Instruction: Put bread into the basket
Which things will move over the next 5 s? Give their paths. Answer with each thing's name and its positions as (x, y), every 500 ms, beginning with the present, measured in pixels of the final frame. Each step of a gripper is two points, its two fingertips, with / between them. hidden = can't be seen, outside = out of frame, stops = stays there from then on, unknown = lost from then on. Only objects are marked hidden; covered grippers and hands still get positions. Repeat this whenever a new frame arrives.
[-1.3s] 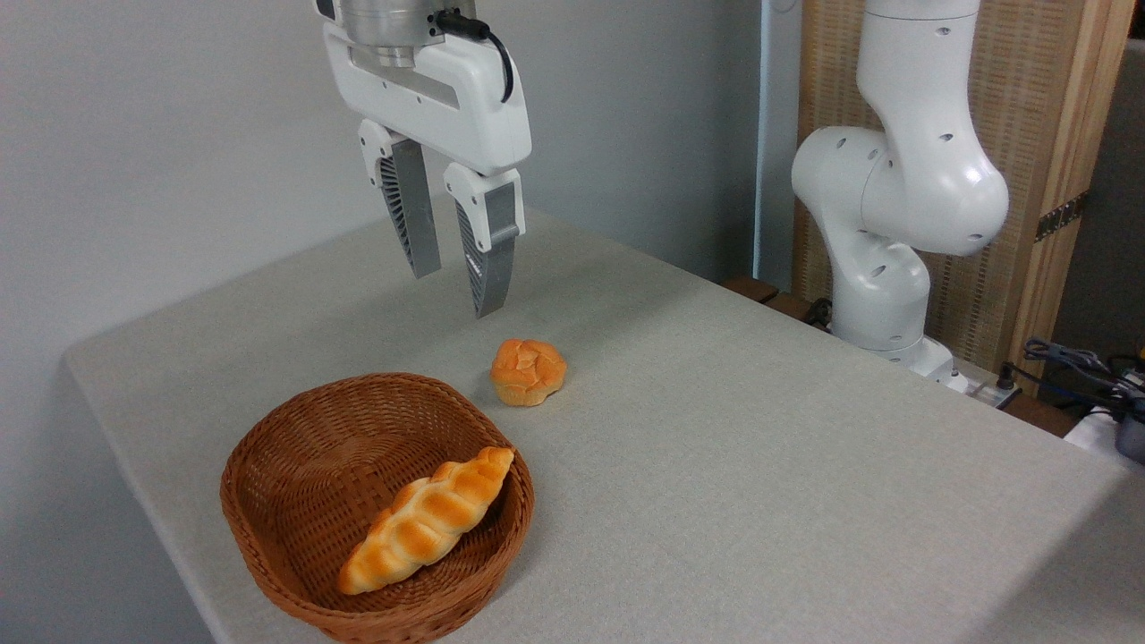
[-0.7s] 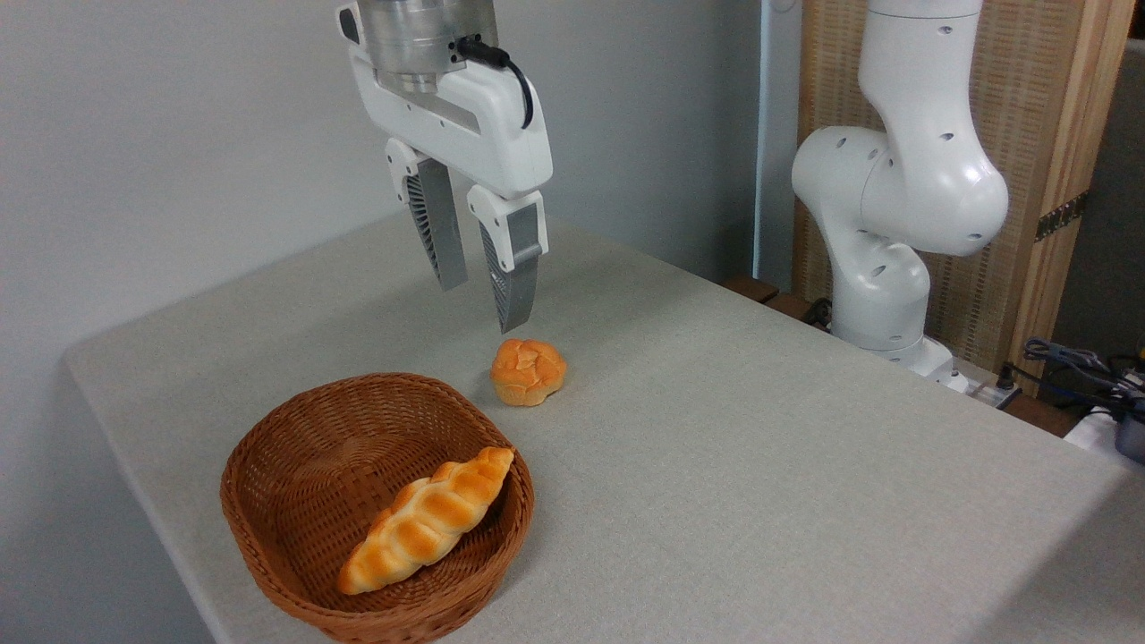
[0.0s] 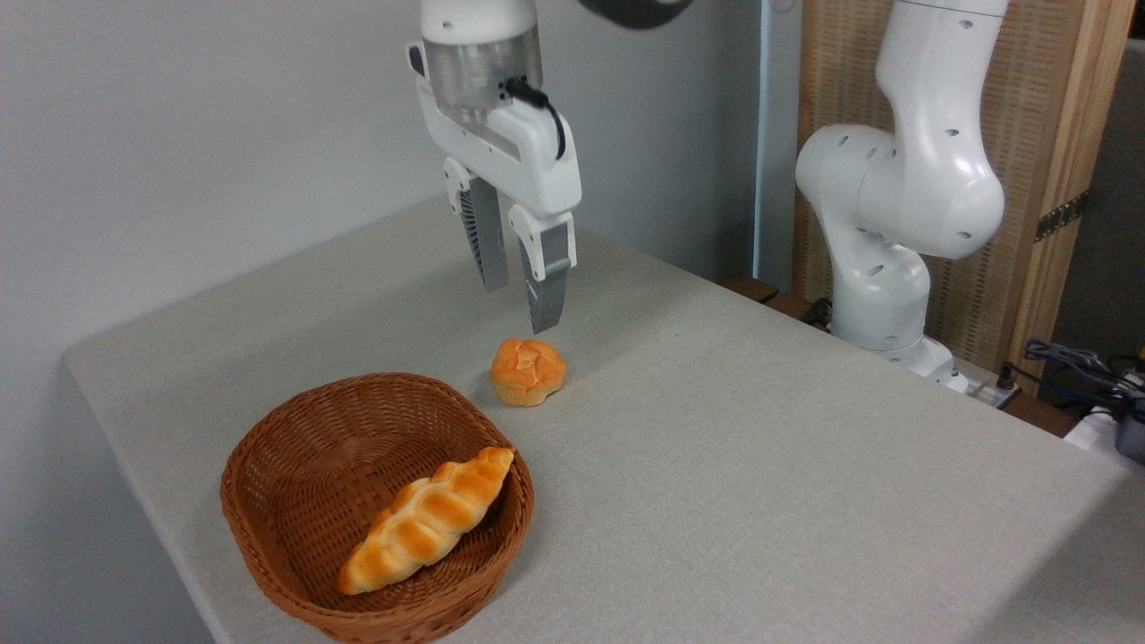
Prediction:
small round bread roll: (528, 372) (528, 372) (528, 372) (529, 372) (492, 355) (445, 335) (412, 340) (399, 386) (385, 432) (378, 460) (378, 460)
white gripper with gray fingers: (497, 288)/(546, 329) (514, 321)/(547, 362) (520, 345)/(547, 380) (525, 353)/(545, 383) (490, 335)/(507, 361) (444, 311)/(461, 334) (409, 304)/(429, 331) (391, 323)/(418, 361) (372, 341)/(407, 391) (373, 341)/(416, 395) (403, 313)/(454, 358)

